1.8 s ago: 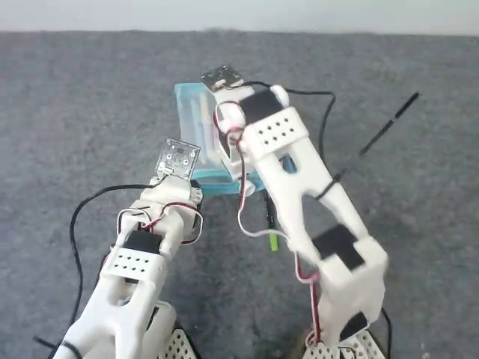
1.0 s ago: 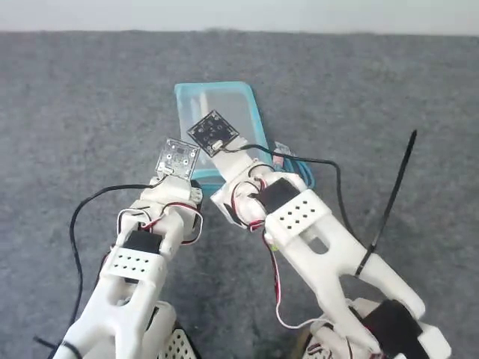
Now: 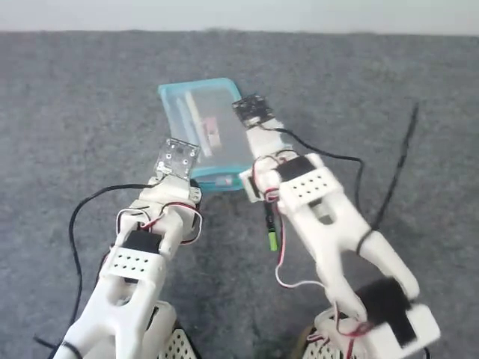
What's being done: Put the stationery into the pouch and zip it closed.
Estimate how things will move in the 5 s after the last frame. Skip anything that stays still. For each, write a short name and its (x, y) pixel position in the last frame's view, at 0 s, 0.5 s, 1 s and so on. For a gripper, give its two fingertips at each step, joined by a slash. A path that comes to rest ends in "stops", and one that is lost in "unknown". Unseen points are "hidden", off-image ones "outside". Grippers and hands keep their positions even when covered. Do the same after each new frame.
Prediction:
green and white glue stick: (237, 181) (245, 204) (254, 227) (254, 232) (251, 234) (279, 221) (316, 203) (330, 196) (331, 197) (330, 196) (305, 200)
right gripper: (245, 184)/(255, 174) (251, 207)/(255, 196) (257, 231)/(255, 218) (258, 237)/(254, 225) (258, 241)/(257, 228) (282, 228)/(288, 218) (313, 210)/(325, 204) (325, 204)/(340, 200) (325, 205)/(340, 201) (325, 205)/(338, 200) (304, 209)/(316, 203)

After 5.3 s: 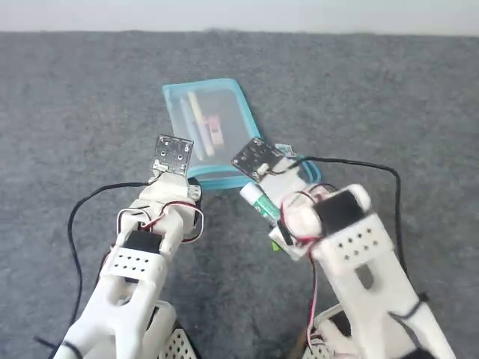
blue mesh zipper pouch: (216, 134) (220, 133) (225, 132) (225, 132) (222, 133) (210, 134) (194, 133) stops
green and white glue stick: (263, 204) hidden hidden hidden hidden (237, 131) (221, 130) stops
black marker with green caps: (271, 213) (271, 213) (271, 213) (271, 213) (271, 213) (271, 213) (271, 213) (271, 213) (287, 205) (290, 203) (296, 198)
pink eraser: (216, 130) (222, 127) (229, 125) (229, 118) (225, 110) (214, 105) (201, 104) stops
pale yellow pen: (201, 123) (208, 123) (216, 122) (217, 122) (214, 122) (203, 122) (190, 121) stops
light blue pen: (192, 129) (198, 128) (205, 127) (206, 127) (203, 126) (191, 124) (177, 123) stops
left gripper: (187, 173)/(192, 174) (194, 171)/(199, 173) (201, 170)/(207, 172) (199, 168)/(204, 170) (190, 166)/(195, 168) (170, 164)/(176, 165) (152, 162)/(157, 163) stops
right gripper: (266, 216)/(276, 206) (258, 191)/(270, 183) (250, 165)/(263, 160) (252, 159)/(267, 153) (260, 166)/(279, 157) (265, 185)/(285, 175) (262, 215)/(282, 204) (263, 228)/(280, 217) (284, 222)/(294, 215) (297, 215)/(304, 209) (297, 207)/(305, 203)

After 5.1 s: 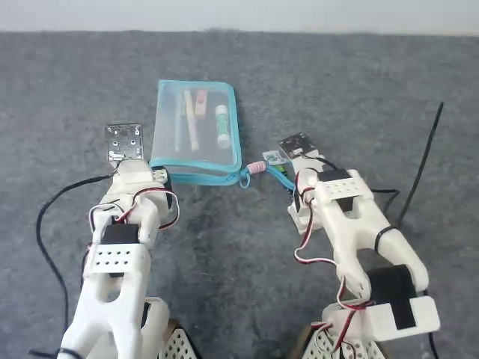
blue mesh zipper pouch: (195, 132) (198, 132) (201, 131) (205, 130) (207, 129) (207, 129) (207, 129) (208, 129) (209, 129) (213, 132) (205, 138)
green and white glue stick: (222, 128) (224, 126) (226, 124) (228, 122) (230, 121) (230, 121) (230, 121) (230, 120) (231, 117) hidden (228, 126)
black marker with green caps: (298, 197) (313, 195) (312, 195) (286, 198) (272, 201) (268, 197) (257, 188) (248, 172) (238, 154) hidden (222, 146)
pale yellow pen: (191, 120) (192, 120) (194, 119) (196, 119) (198, 118) (198, 118) (198, 118) (198, 118) (198, 117) (203, 119) (197, 124)
light blue pen: (178, 122) (179, 122) (181, 122) (183, 121) (184, 120) (184, 120) (184, 120) (184, 120) (185, 120) (191, 122) (184, 126)
left gripper: (155, 162)/(160, 163) (158, 162)/(163, 163) (162, 162)/(167, 162) (166, 162)/(172, 163) (169, 162)/(174, 163) (169, 162)/(174, 163) (169, 162)/(174, 163) (170, 161)/(175, 163) (171, 161)/(177, 162) (184, 168)/(189, 169) (166, 166)/(171, 167)
right gripper: (297, 206)/(305, 201) (317, 208)/(324, 204) (317, 209)/(324, 204) (289, 207)/(295, 200) (274, 206)/(279, 199) (273, 205)/(279, 197) (263, 197)/(268, 190) (250, 180)/(256, 174) (242, 166)/(250, 161) (226, 162)/(241, 153) (258, 176)/(273, 167)

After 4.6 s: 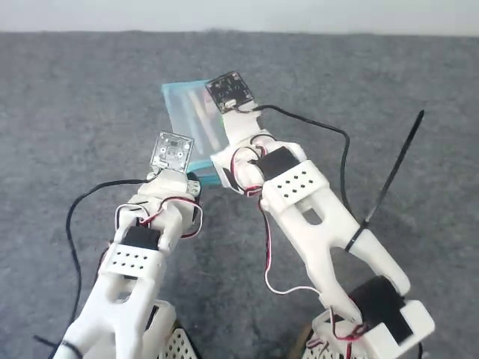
blue mesh zipper pouch: (214, 132) (203, 139) (205, 140) (206, 140) (208, 141) (209, 142) (208, 142) (208, 143) (231, 150) (253, 157) (255, 155)
green and white glue stick: hidden (228, 126) (228, 127) (230, 127) (232, 128) (233, 128) (233, 127) (232, 127) (258, 141) (284, 154) (288, 154)
black marker with green caps: hidden (222, 146) (223, 141) (223, 137) (223, 133) (223, 131) (223, 131) (222, 131) (247, 143) (272, 155) (275, 155)
pink eraser: (210, 102) (204, 109) (204, 112) (207, 112) (209, 113) (210, 113) (209, 113) (209, 113) (241, 123) (274, 132) (279, 132)
pale yellow pen: (204, 120) (195, 125) (196, 128) (199, 129) (202, 130) (203, 130) (203, 131) (203, 131) (230, 139) (256, 148) (260, 148)
light blue pen: (192, 123) (182, 127) (183, 129) (185, 130) (187, 131) (188, 131) (188, 131) (187, 132) (214, 138) (240, 145) (244, 144)
left gripper: (186, 169)/(192, 171) (161, 165)/(166, 166) (165, 165)/(170, 166) (165, 165)/(170, 166) (165, 165)/(170, 166) (166, 166)/(171, 167) (166, 168)/(171, 169) (166, 170)/(171, 171) (180, 175)/(185, 177) (194, 180)/(199, 182) (193, 178)/(198, 180)
right gripper: (222, 161)/(239, 152) (266, 180)/(281, 171) (245, 191)/(257, 182) (253, 188)/(264, 180) (261, 184)/(270, 178) (266, 181)/(273, 176) (264, 179)/(271, 174) (262, 177)/(269, 173) (243, 201)/(254, 190) (223, 224)/(238, 208) (237, 227)/(257, 205)

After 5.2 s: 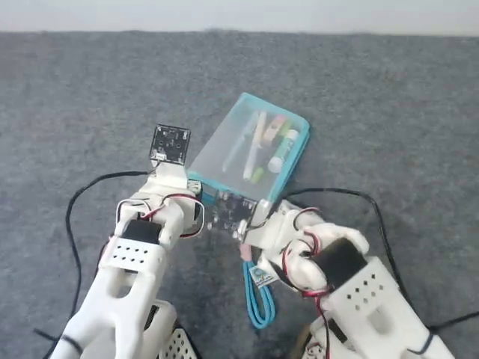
blue mesh zipper pouch: (250, 152) (247, 152) (245, 150) (243, 147) (243, 140) (247, 136) (250, 137) (250, 141) (249, 147) (250, 149) (259, 143)
green and white glue stick: (284, 151) (279, 150) (277, 150) (276, 144) (278, 138) (284, 138) (288, 140) (289, 145) (288, 152) (289, 154) (297, 144)
black marker with green caps: (271, 153) (268, 151) (265, 151) (265, 145) (266, 139) (272, 138) (276, 139) (277, 144) (277, 150) (278, 152) (284, 145)
pink eraser: (273, 129) (269, 129) (265, 129) (264, 125) (265, 120) (274, 119) (279, 121) (279, 126) (278, 132) (279, 134) (288, 126)
pale yellow pen: (255, 146) (251, 145) (249, 146) (248, 142) (249, 135) (254, 131) (257, 133) (259, 136) (260, 142) (261, 144) (268, 138)
light blue pen: (240, 142) (236, 142) (234, 142) (233, 139) (234, 133) (238, 129) (241, 130) (243, 134) (244, 139) (245, 141) (252, 135)
left gripper: (189, 175)/(194, 177) (187, 175)/(192, 177) (187, 176)/(192, 177) (187, 172)/(192, 174) (173, 170)/(192, 172) (198, 182)/(227, 194) (224, 192)/(252, 212) (224, 192)/(252, 211) (227, 192)/(246, 205) (229, 193)/(234, 196) (208, 186)/(213, 189)
right gripper: (251, 222)/(275, 198) (250, 211)/(278, 177) (251, 200)/(272, 168) (254, 188)/(267, 171) (254, 178)/(262, 171) (256, 172)/(263, 166) (257, 171)/(264, 166) (254, 180)/(261, 175) (251, 190)/(258, 184) (255, 192)/(262, 186) (266, 185)/(273, 179)

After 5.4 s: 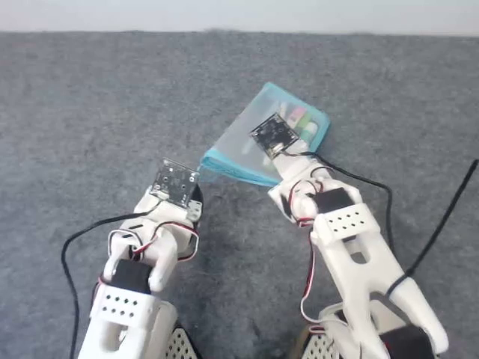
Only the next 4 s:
blue mesh zipper pouch: (266, 139) (292, 134) (298, 140) (289, 165) (291, 169) (296, 161) (299, 158) (299, 163) (297, 157)
green and white glue stick: (304, 137) (328, 132) (334, 143) (326, 172) (327, 172) (333, 160) (335, 159) (336, 166) (335, 160)
black marker with green caps: (290, 139) (312, 135) (320, 143) (313, 171) (315, 171) (319, 161) (321, 159) (325, 165) (326, 160)
pink eraser: (294, 119) (316, 114) (324, 124) (318, 154) (317, 153) (321, 143) (325, 141) (325, 144) (325, 138)
pale yellow pen: (275, 134) (299, 128) (308, 135) (300, 161) (298, 162) (303, 154) (305, 152) (308, 156) (308, 150)
light blue pen: (258, 129) (285, 124) (293, 129) (285, 156) (284, 158) (288, 151) (291, 149) (294, 151) (294, 145)
left gripper: (192, 181)/(197, 183) (168, 177)/(177, 180) (198, 185)/(219, 192) (209, 187)/(224, 194) (207, 188)/(213, 191) (201, 187)/(212, 190) (201, 185)/(222, 192) (205, 187)/(233, 198) (188, 184)/(234, 195)
right gripper: (275, 179)/(281, 174) (303, 176)/(310, 172) (308, 183)/(315, 179) (297, 212)/(304, 207) (302, 216)/(310, 211) (312, 207)/(319, 202) (311, 205)/(318, 200) (295, 218)/(328, 190) (285, 212)/(326, 176)

